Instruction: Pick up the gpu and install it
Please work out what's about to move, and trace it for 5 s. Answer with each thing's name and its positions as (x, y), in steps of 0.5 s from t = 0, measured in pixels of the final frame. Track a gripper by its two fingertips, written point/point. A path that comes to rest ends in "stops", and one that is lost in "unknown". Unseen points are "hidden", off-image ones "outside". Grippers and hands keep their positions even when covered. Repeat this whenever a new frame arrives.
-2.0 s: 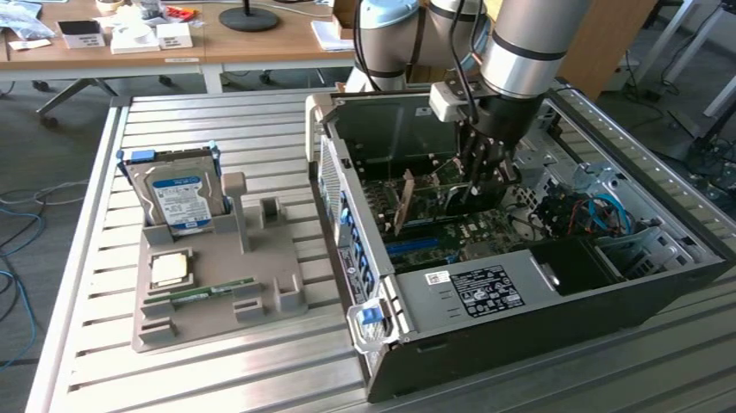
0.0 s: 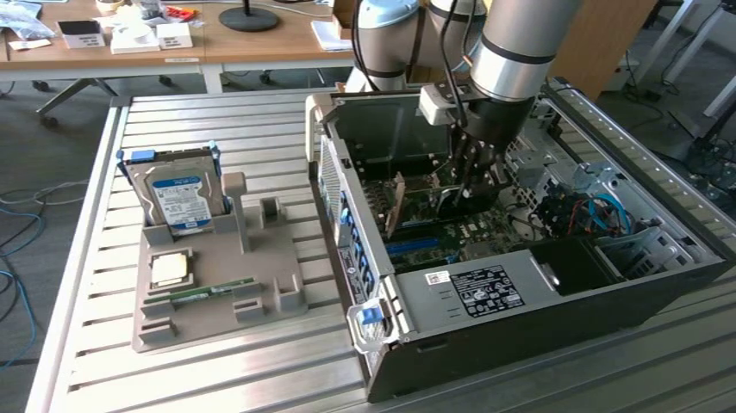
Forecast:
graphics card: (444, 209) (442, 210) (439, 211) (438, 211) (437, 212) (437, 213) (436, 214) (435, 216) stops
gripper: (457, 192)/(462, 201) (454, 192)/(459, 201) (452, 193)/(457, 201) (451, 194)/(456, 203) (450, 196)/(455, 205) (450, 197)/(454, 206) (450, 198)/(455, 207) (448, 200)/(453, 209) stops

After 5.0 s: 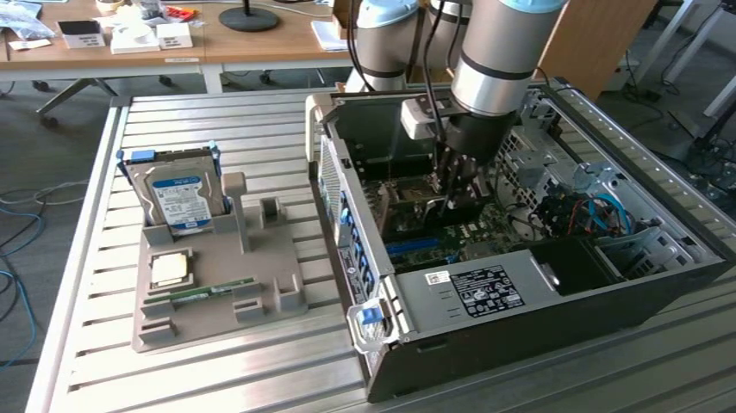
gripper: (444, 202)/(448, 211) (443, 203)/(448, 212) (443, 204)/(448, 213) (442, 206)/(446, 215) (441, 206)/(446, 215) (440, 208)/(445, 216) (437, 208)/(442, 217) (436, 209)/(440, 218) stops

